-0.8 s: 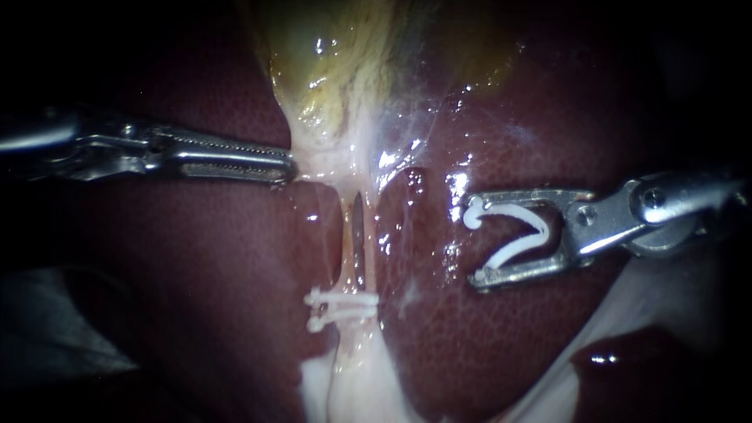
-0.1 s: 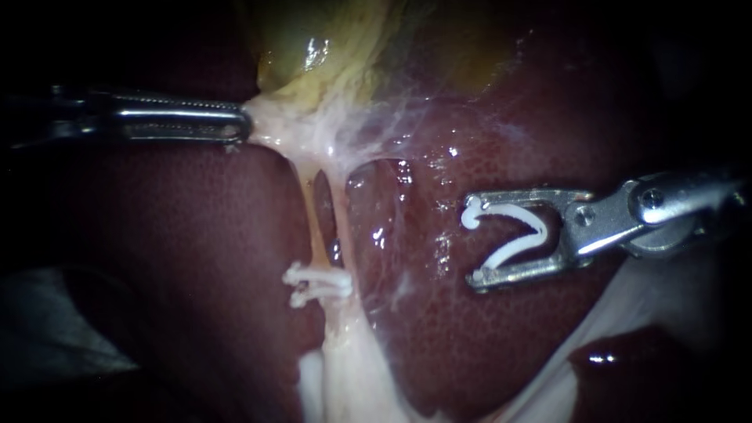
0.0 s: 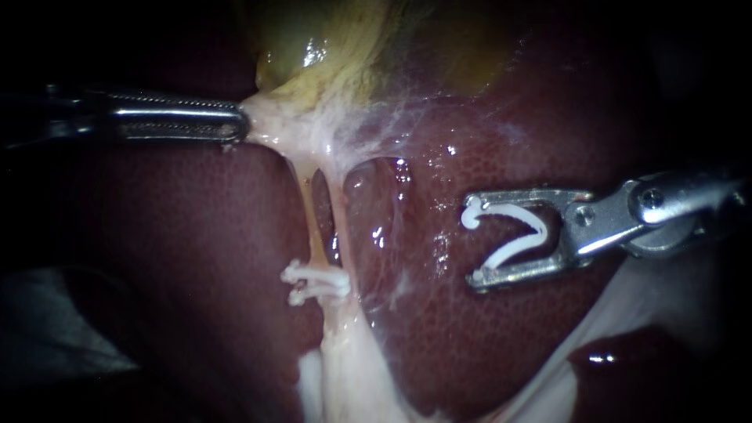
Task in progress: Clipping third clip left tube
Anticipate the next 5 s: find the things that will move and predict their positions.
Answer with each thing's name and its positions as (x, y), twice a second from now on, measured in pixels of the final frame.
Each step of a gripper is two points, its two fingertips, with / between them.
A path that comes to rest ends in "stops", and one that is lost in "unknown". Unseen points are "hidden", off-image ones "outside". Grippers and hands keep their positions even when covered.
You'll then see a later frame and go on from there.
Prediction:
white surgical clip: (506, 237) (472, 243) (411, 248) (368, 243) (360, 230) (355, 225) (341, 229) (328, 230) (319, 226) (311, 221) (307, 221)
left gripper: (248, 116)/(244, 133) (251, 121)/(248, 139) (253, 123)/(249, 140) (254, 124)/(251, 141) stops
right gripper: (466, 200)/(469, 282) (432, 208)/(432, 288) (374, 215)/(370, 292) (335, 214)/(329, 287) (328, 202)/(324, 270) (324, 196)/(320, 262) (309, 201)/(307, 265) (294, 204)/(294, 265) (285, 201)/(286, 260) (276, 199)/(277, 256) (270, 203)/(271, 251)

